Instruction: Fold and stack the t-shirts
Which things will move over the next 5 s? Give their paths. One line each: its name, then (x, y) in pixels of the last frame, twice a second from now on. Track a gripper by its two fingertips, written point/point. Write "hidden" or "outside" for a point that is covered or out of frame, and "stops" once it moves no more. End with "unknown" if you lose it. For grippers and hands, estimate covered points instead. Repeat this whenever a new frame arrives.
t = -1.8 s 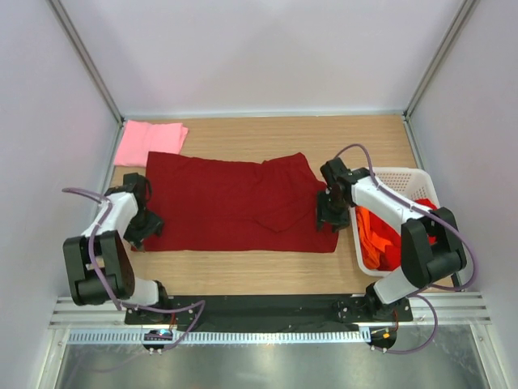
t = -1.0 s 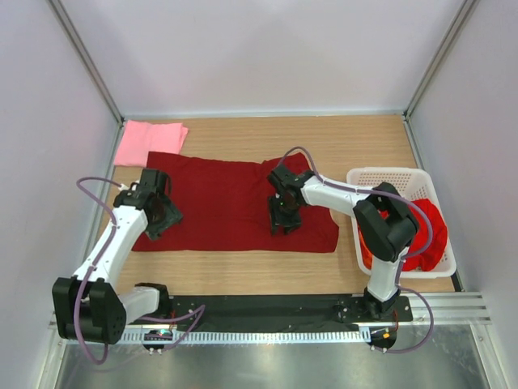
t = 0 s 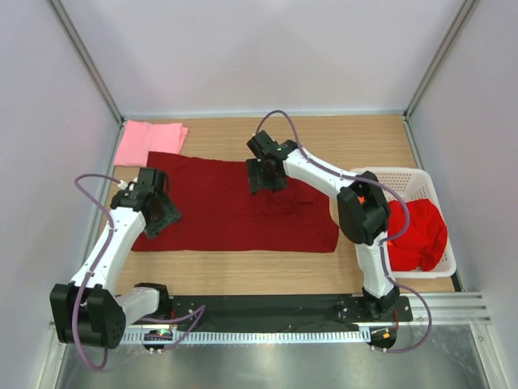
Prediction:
robot's left gripper: (160, 233)/(175, 222) (199, 219)/(212, 212) (251, 198)/(265, 193) (268, 198)/(277, 197) (263, 202)/(272, 201) (267, 202)/(270, 201) (264, 201)/(266, 201) (261, 195)/(263, 195) (257, 195)/(266, 195) (262, 192)/(273, 192) (262, 200)/(271, 199)
robot's right gripper: (254, 194)/(272, 191) (308, 189)/(316, 190) (309, 195)/(319, 196) (309, 198)/(318, 199) (310, 200)/(318, 201) (309, 201)/(317, 203) (308, 200)/(308, 200) (304, 188)/(304, 188) (300, 184)/(300, 184) (302, 180)/(310, 184) (310, 182)/(319, 186)

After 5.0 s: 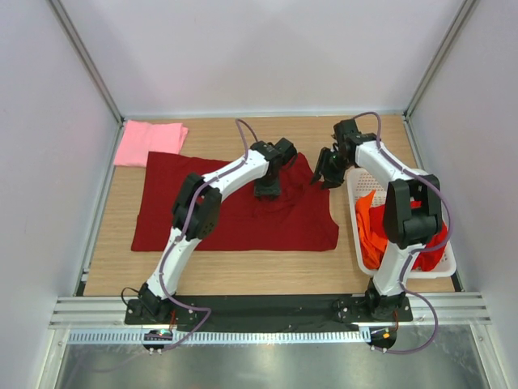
robot's right gripper: (311, 184)/(320, 188) (314, 189)/(323, 193) (315, 195)/(325, 199) (317, 196)/(327, 199) (320, 199)/(329, 202) (322, 200)/(331, 203) (322, 201)/(331, 205) (316, 209)/(325, 212) (315, 222)/(325, 224) (319, 225)/(329, 226) (325, 228)/(332, 229)

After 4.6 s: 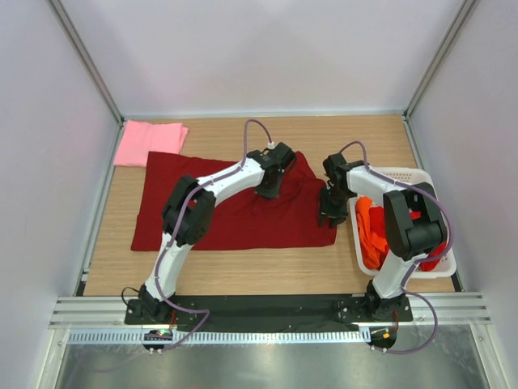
dark red t-shirt: (233, 204) (234, 204) (234, 204) (235, 204) (235, 204) (239, 205) (243, 209) stops
robot's left gripper: (267, 197)/(267, 197) (265, 191)/(265, 191) (251, 189)/(261, 191) (231, 191)/(243, 192) (171, 233)/(181, 229) (171, 250)/(179, 242) (170, 256)/(179, 244) (146, 193)/(165, 177) (151, 174)/(166, 161) (150, 184)/(165, 172) (146, 162)/(159, 156)
robot's right gripper: (320, 225)/(329, 227) (325, 228)/(332, 229) (326, 228)/(334, 229) (324, 215)/(334, 215) (306, 226)/(319, 225) (317, 228)/(329, 228) (318, 229)/(333, 230) (301, 149)/(321, 154) (298, 152)/(315, 157) (296, 151)/(302, 152) (295, 152)/(295, 152)

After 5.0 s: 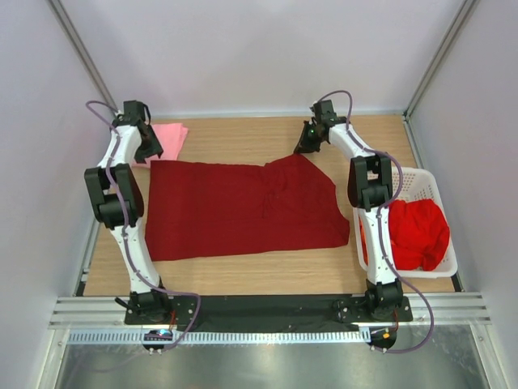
dark red t-shirt: (242, 209) (242, 209) (242, 209) (242, 209) (243, 206) (245, 212) (246, 218) stops
robot's left gripper: (147, 162)/(158, 157) (151, 164)/(159, 161) (153, 161)/(157, 160) (156, 160)/(156, 160) (150, 163)/(150, 163) (143, 182)/(143, 182) (139, 205)/(139, 205) (140, 216)/(140, 216) (129, 224)/(146, 215) (151, 206)/(156, 202) (159, 218)/(165, 213)
robot's right gripper: (295, 152)/(295, 152) (292, 152)/(292, 152) (292, 153)/(292, 153) (293, 152)/(293, 152) (301, 138)/(301, 138) (312, 155)/(312, 155) (322, 179)/(322, 179) (324, 196)/(324, 196) (323, 195)/(331, 197) (314, 182)/(323, 184) (322, 186)/(326, 187)

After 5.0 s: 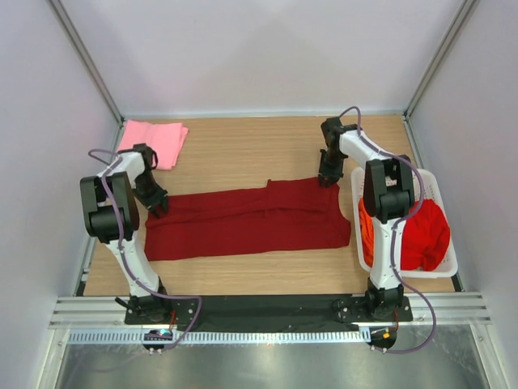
robot's left gripper: (159, 218)/(164, 213) (150, 210)/(161, 202) (168, 213)/(177, 207) (168, 216)/(177, 210) (167, 217)/(176, 210) (158, 222)/(168, 214) (152, 225)/(161, 217) (151, 225)/(160, 218) (153, 225)/(162, 217) (158, 223)/(167, 216) (157, 222)/(167, 214)
robot's right gripper: (322, 186)/(326, 187) (314, 176)/(326, 178) (268, 163)/(286, 164) (266, 178)/(277, 178) (262, 177)/(272, 177) (264, 174)/(264, 174) (277, 189)/(277, 189) (279, 235)/(284, 236) (286, 184)/(304, 188) (289, 187)/(300, 187) (291, 196)/(299, 195)

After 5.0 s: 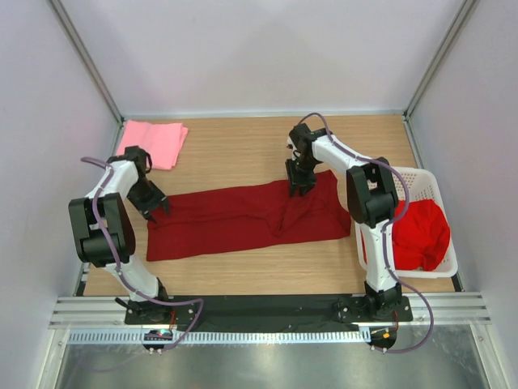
dark red t-shirt: (248, 216) (248, 216) (248, 216) (251, 222) (251, 222) (245, 207) stops
robot's left gripper: (157, 222)/(167, 214) (157, 219)/(166, 212) (158, 219)/(167, 212) (162, 218)/(173, 210) (227, 206)/(237, 203) (220, 204)/(234, 201) (255, 205)/(267, 204) (273, 209)/(283, 210) (273, 214)/(282, 216) (275, 218)/(279, 218) (276, 219)/(276, 219)
robot's right gripper: (291, 196)/(299, 196) (299, 197)/(299, 197) (315, 220)/(315, 220) (324, 233)/(336, 232) (311, 207)/(326, 207) (295, 174)/(313, 175) (315, 186)/(329, 186) (318, 204)/(328, 205) (320, 213)/(329, 214) (324, 216)/(325, 216) (326, 206)/(326, 206)

